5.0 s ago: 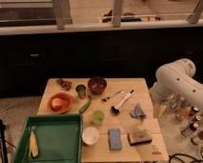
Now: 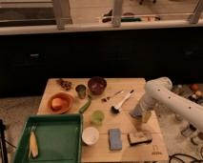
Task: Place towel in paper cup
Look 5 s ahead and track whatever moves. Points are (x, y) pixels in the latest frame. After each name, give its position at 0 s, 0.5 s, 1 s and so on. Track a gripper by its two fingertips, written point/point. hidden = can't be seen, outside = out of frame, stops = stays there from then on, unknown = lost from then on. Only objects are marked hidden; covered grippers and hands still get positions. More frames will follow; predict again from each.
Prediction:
blue-grey towel: (138, 113) (138, 113) (138, 113) (138, 113) (137, 113) (137, 113) (137, 113) (137, 113) (139, 113) (141, 114) (144, 115)
robot's right gripper: (144, 123)/(140, 104) (144, 124)/(139, 105) (144, 124)/(140, 105) (144, 124)/(140, 105) (143, 124)/(140, 105) (143, 124)/(140, 105) (143, 124)/(140, 105) (142, 122)/(139, 106) (140, 116)/(140, 112) (141, 114)/(141, 113) (142, 109)/(142, 108)

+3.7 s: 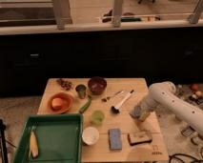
blue-grey towel: (137, 113) (140, 113) (142, 114) (142, 115) (139, 115) (136, 114) (133, 114) (130, 114) (127, 114) (124, 114) (121, 113)
robot's right gripper: (141, 120)/(139, 108) (140, 115)/(140, 113) (142, 112)/(142, 111) (141, 107)/(141, 106) (134, 105)/(133, 104) (131, 102)/(130, 101) (126, 101)/(125, 100) (124, 103)/(123, 102) (122, 106)/(121, 105) (119, 107)/(118, 106) (117, 108)/(115, 107)

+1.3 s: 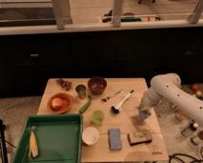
blue-grey towel: (144, 115) (141, 115) (138, 114) (135, 114) (132, 114) (129, 114) (126, 114) (123, 113) (120, 113) (117, 113) (114, 113)
robot's right gripper: (142, 109)/(142, 108) (137, 106)/(136, 105) (131, 103)/(130, 101) (127, 102)/(126, 101) (125, 103)/(124, 102) (123, 105)/(121, 104) (121, 106)/(120, 105) (119, 107)/(117, 106) (116, 108)/(114, 108) (113, 111)/(111, 110) (109, 113)/(107, 112)

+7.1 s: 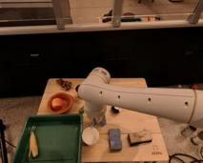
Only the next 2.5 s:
blue-grey towel: (99, 121) (98, 122) (97, 122) (95, 122) (91, 125) (88, 127)
robot's right gripper: (95, 123)/(94, 123) (94, 125)/(93, 124) (93, 125)/(92, 125) (91, 124)/(89, 124) (88, 125)/(86, 125) (84, 128)/(82, 128)

